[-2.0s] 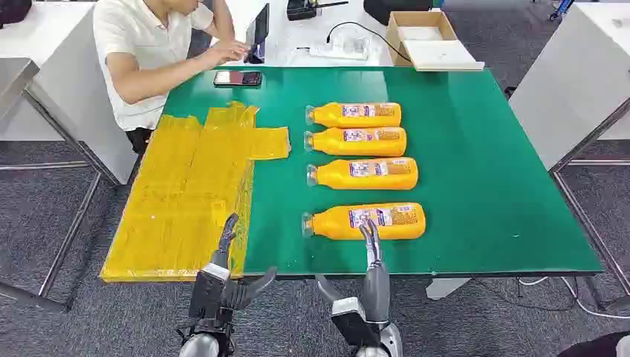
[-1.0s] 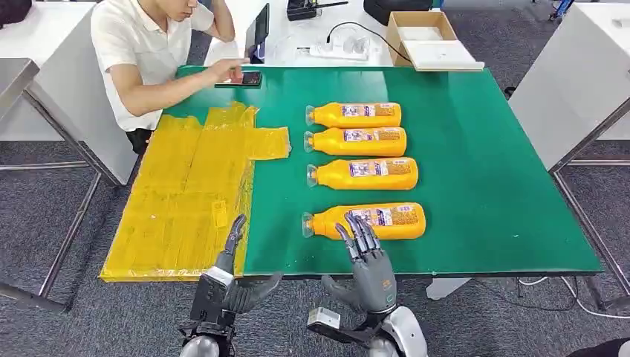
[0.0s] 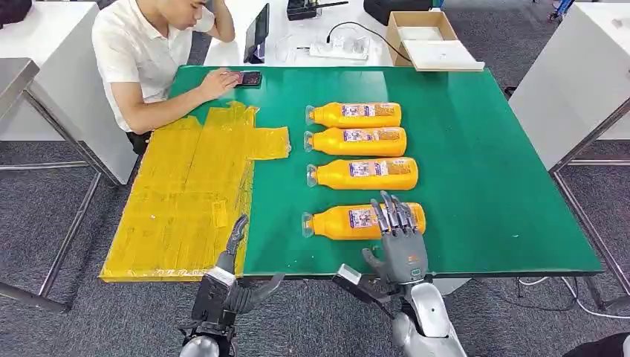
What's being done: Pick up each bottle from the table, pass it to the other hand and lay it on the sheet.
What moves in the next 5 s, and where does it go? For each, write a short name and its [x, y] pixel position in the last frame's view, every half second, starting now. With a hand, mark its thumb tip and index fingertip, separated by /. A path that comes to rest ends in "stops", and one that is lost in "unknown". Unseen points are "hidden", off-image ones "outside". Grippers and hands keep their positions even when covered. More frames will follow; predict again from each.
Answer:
orange detergent bottle: [366, 222] [366, 222] [366, 220] [364, 214] [362, 216] [362, 213] [361, 208] [355, 209] [349, 211] [342, 197] [292, 217]
left robot hand: [282, 275]/[246, 216] [286, 276]/[250, 217] [282, 273]/[246, 216] [285, 271]/[248, 212] [286, 265]/[250, 206] [287, 265]/[251, 206] [289, 263]/[254, 204] [286, 262]/[250, 203] [283, 260]/[247, 202] [268, 256]/[233, 213] [281, 266]/[241, 218]
right robot hand: [364, 251]/[373, 200] [392, 243]/[408, 192] [404, 241]/[419, 191] [400, 234]/[412, 184] [372, 237]/[376, 190] [367, 234]/[378, 187] [370, 228]/[376, 191] [367, 227]/[369, 193] [363, 227]/[362, 194] [349, 222]/[363, 183] [302, 242]/[312, 200]

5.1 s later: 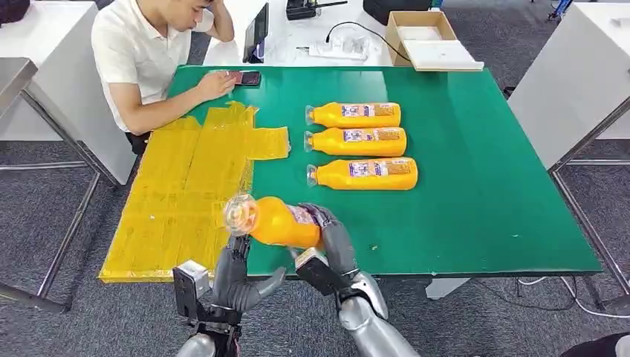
orange detergent bottle: [280, 223] [249, 246] [234, 246] [219, 238] [194, 214] [174, 197] [182, 201] [192, 206] [201, 210] stops
orange detergent bottle: [365, 175] [365, 175] [365, 175] [365, 175] [365, 175] [365, 175] [365, 175] [365, 175] [365, 175] [365, 175] [366, 189]
left robot hand: [285, 269]/[243, 219] [279, 266]/[243, 205] [269, 255]/[234, 206] [257, 244]/[224, 210] [222, 223]/[190, 195] [194, 212]/[172, 177] [202, 217]/[187, 179] [212, 225]/[204, 183] [219, 233]/[218, 180] [230, 231]/[214, 171] [234, 234]/[202, 172]
right robot hand: [291, 248]/[299, 205] [267, 271]/[264, 223] [253, 281]/[252, 226] [234, 287]/[245, 226] [234, 310]/[238, 239] [246, 313]/[245, 231] [228, 308]/[244, 232] [233, 305]/[243, 233] [236, 307]/[247, 236] [237, 308]/[249, 239] [263, 295]/[279, 231]
human hand on the left: [230, 79]/[238, 77] [233, 79]/[243, 75] [233, 79]/[243, 75] [232, 79]/[242, 75] [231, 80]/[240, 78] [230, 79]/[239, 77] [231, 79]/[240, 78] [235, 80]/[244, 76] [260, 102]/[269, 107] [305, 143]/[308, 157] [308, 167]/[307, 184]

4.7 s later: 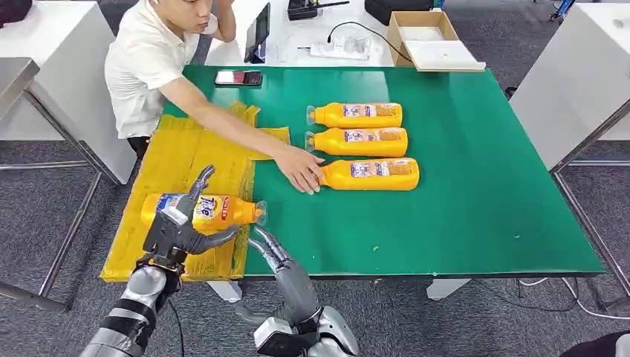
orange detergent bottle: [202, 211] [202, 211] [202, 211] [208, 166] [213, 121] [215, 110] stops
orange detergent bottle: [365, 175] [366, 198] [366, 222] [366, 222] [366, 222] [364, 218] [360, 209] [343, 203] [322, 199] [301, 194] [248, 237]
left robot hand: [237, 229]/[212, 167] [231, 237]/[196, 176] [225, 246]/[181, 184] [235, 248]/[193, 184] [245, 250]/[205, 184] [254, 250]/[216, 182] [263, 246]/[229, 176] [266, 247]/[233, 181] [267, 248]/[234, 190] [269, 250]/[236, 198] [272, 244]/[236, 183]
right robot hand: [237, 309]/[249, 240] [280, 286]/[299, 225] [322, 263]/[349, 210] [348, 256]/[372, 203] [375, 248]/[395, 196] [379, 241]/[397, 191] [377, 230]/[386, 191] [359, 227]/[369, 189] [338, 225]/[351, 186] [317, 224]/[333, 183] [268, 270]/[269, 223]
human hand on the left: [324, 160]/[324, 178] [298, 172]/[296, 189] [272, 184]/[269, 200] [256, 143]/[254, 160] [239, 101]/[238, 120] [239, 135]/[243, 142] [239, 147]/[244, 151] stops

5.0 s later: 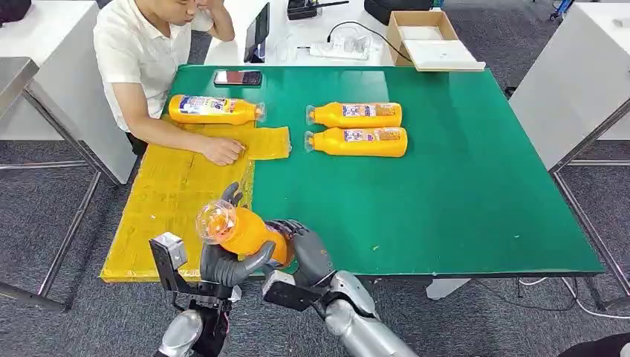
orange detergent bottle: [248, 237] [242, 236] [230, 226] [217, 215] [205, 205] [203, 205] [201, 204] [199, 207] stops
orange detergent bottle: [358, 142] [358, 142] [358, 142] [358, 142] [358, 142] [358, 142] [358, 142] [361, 143] [364, 154] [360, 199] [356, 226]
left robot hand: [272, 244]/[236, 183] [266, 244]/[238, 191] [254, 236]/[223, 189] [242, 229]/[209, 187] [229, 222]/[194, 185] [220, 224]/[201, 183] [210, 225]/[209, 181] [208, 228]/[216, 180] [213, 228]/[221, 177] [226, 219]/[215, 163] [218, 223]/[185, 163]
right robot hand: [268, 270]/[269, 223] [264, 271]/[262, 226] [253, 288]/[248, 232] [243, 305]/[235, 238] [232, 322]/[222, 244] [229, 324]/[218, 246] [227, 326]/[214, 249] [223, 332]/[209, 255] [219, 339]/[204, 262] [220, 338]/[206, 264] [244, 323]/[246, 249]
human hand on the left: [239, 145]/[245, 149] [240, 145]/[246, 149] [240, 145]/[245, 149] [240, 145]/[245, 149] [239, 145]/[244, 149] [267, 136]/[272, 146] [295, 128]/[299, 142] [314, 131]/[316, 147] [323, 150]/[322, 165] [316, 192]/[315, 208] [294, 207]/[294, 224]
human hand on the right: [198, 5]/[200, 1] [199, 4]/[201, 0] [197, 4]/[199, 0] [195, 3]/[197, 0] [193, 3]/[195, 0] [198, 5]/[199, 1] [204, 7]/[202, 2] [205, 14]/[205, 6] [205, 24]/[207, 12] [209, 30]/[212, 18] [214, 29]/[217, 21]

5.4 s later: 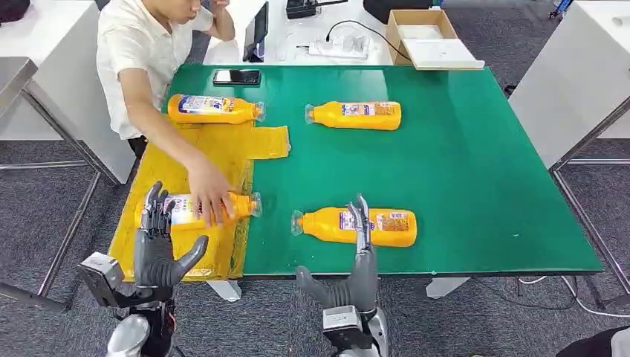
orange detergent bottle: [197, 210] [203, 143] stops
orange detergent bottle: [356, 226] [356, 226] [356, 226] [356, 226] [356, 224] [355, 221] [353, 215] [338, 215] [315, 221] [315, 220] [276, 234]
left robot hand: [206, 238]/[159, 182] [216, 252]/[163, 194] [237, 262]/[188, 199] [252, 263]/[205, 198] [263, 268]/[223, 199] [274, 274]/[241, 200] [276, 274]/[247, 200] [266, 265]/[237, 202] [249, 250]/[217, 205] [250, 251]/[218, 208] [264, 258]/[236, 203]
right robot hand: [299, 268]/[350, 205] [351, 249]/[412, 203] [369, 249]/[401, 202] [370, 246]/[390, 197] [366, 245]/[382, 194] [362, 244]/[375, 192] [362, 234]/[370, 194] [353, 239]/[357, 199] [339, 252]/[338, 205] [340, 252]/[339, 204] [305, 265]/[301, 211]
human hand on the left: [235, 189]/[233, 215] [235, 132]/[240, 150] [225, 84]/[233, 83] [228, 76]/[236, 73] stops

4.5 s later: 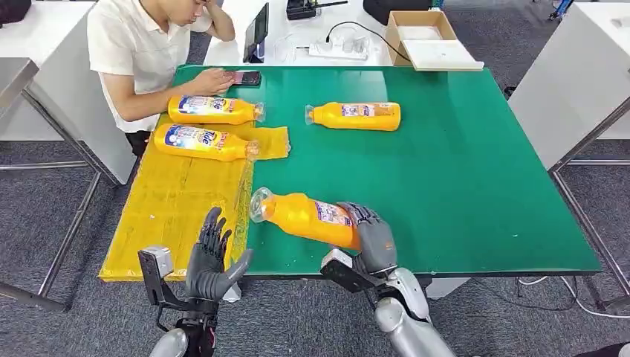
orange detergent bottle: [315, 220] [276, 234] [236, 248] [228, 247] [224, 237] [224, 238] [211, 226] [197, 214] [183, 202] [194, 187] [205, 173]
left robot hand: [250, 251]/[218, 208] [264, 258]/[236, 203] [278, 266]/[255, 198] [272, 266]/[246, 200] [269, 258]/[236, 208] [267, 258]/[234, 209] [249, 244]/[215, 203] [231, 230]/[196, 197] [214, 216]/[177, 191] [212, 203]/[190, 169] [211, 190]/[202, 146]
right robot hand: [340, 252]/[339, 204] [305, 265]/[301, 211] [270, 278]/[264, 217] [262, 282]/[254, 217] [250, 287]/[247, 213] [248, 288]/[245, 214] [244, 300]/[240, 223] [240, 313]/[235, 232] [235, 325]/[230, 241] [234, 327]/[227, 243] [233, 329]/[224, 246]
human hand on the left: [227, 77]/[236, 76] [228, 76]/[238, 74] [229, 76]/[239, 73] [228, 74]/[239, 70] [212, 65]/[222, 61] [219, 70]/[227, 65] [218, 72]/[226, 68] [217, 74]/[225, 70] stops

